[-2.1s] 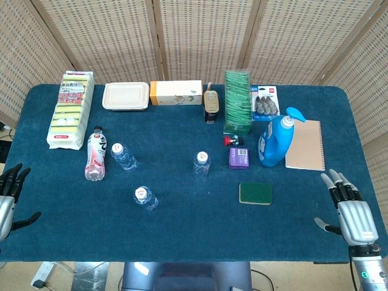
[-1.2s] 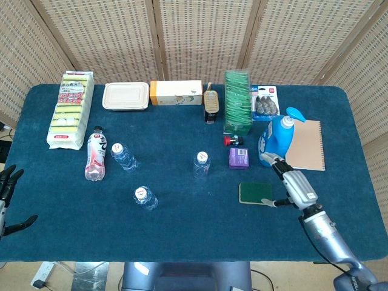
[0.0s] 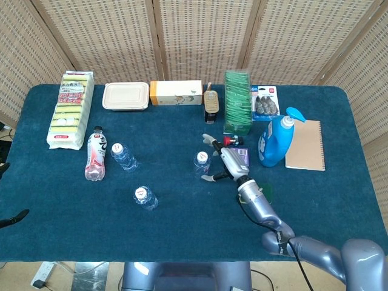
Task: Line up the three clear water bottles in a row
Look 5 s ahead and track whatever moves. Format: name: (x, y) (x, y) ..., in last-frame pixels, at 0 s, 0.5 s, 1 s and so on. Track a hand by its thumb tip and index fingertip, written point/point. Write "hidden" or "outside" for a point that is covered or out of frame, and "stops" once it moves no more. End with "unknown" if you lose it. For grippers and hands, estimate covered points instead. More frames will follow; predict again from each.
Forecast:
clear water bottle: (201, 165) (202, 169) (214, 177) (225, 185) (229, 187) stops
left robot hand: (28, 211)/(9, 164) (27, 210)/(8, 164) (30, 212)/(11, 165) (30, 213)/(12, 166) (30, 214)/(13, 166) (33, 215)/(18, 168) (52, 221)/(47, 174) (90, 225)/(95, 178) (118, 218)/(122, 173) (141, 211)/(146, 172) (150, 203)/(153, 179)
right robot hand: (202, 177)/(204, 141) (199, 178)/(204, 155) (211, 186)/(214, 164) (224, 194)/(225, 172) (227, 197)/(227, 173) (239, 202)/(235, 164) (279, 225)/(278, 178) (307, 242)/(308, 194) (310, 241)/(313, 192) (312, 240)/(315, 191) (313, 239)/(317, 189)

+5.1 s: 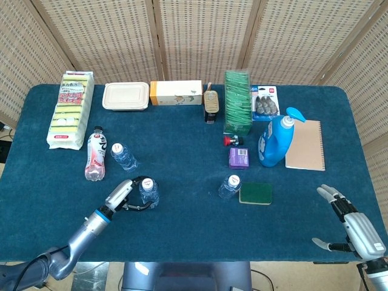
clear water bottle: (149, 193) (170, 187) (191, 186) (200, 187) (196, 187) stops
left robot hand: (152, 202)/(154, 181) (172, 197)/(176, 176) (193, 195)/(197, 174) (201, 197)/(206, 174) (200, 199)/(209, 164) (186, 199)/(193, 157) (157, 186)/(156, 139) (117, 163)/(106, 117) (111, 160)/(100, 124) (127, 166)/(118, 135) (135, 167)/(131, 146)
right robot hand: (313, 239)/(318, 189) (312, 238)/(317, 188) (314, 235)/(320, 186) (316, 235)/(323, 185) (316, 235)/(323, 186) (313, 237)/(319, 188) (310, 240)/(314, 191) (307, 242)/(309, 192) stops

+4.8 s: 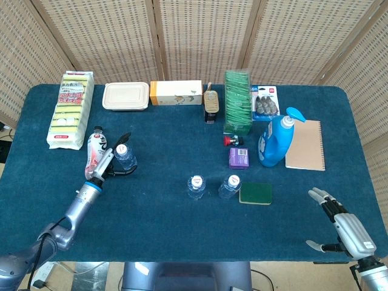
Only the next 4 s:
clear water bottle: (126, 158) (125, 164) (145, 181) (162, 189) (166, 187) (166, 188) (164, 188) stops
left robot hand: (136, 167)/(129, 138) (133, 168)/(136, 159) (152, 189)/(157, 178) (168, 198)/(173, 186) (174, 196)/(177, 184) (176, 196)/(181, 177) (176, 197)/(179, 163) (172, 198)/(172, 157) (149, 195)/(147, 151)
right robot hand: (307, 241)/(309, 192) (307, 242)/(308, 192) (306, 242)/(307, 193) (307, 241)/(309, 191) (311, 235)/(316, 186) (311, 234)/(317, 186) (310, 235)/(315, 187) (308, 237)/(312, 189) (307, 239)/(310, 191)

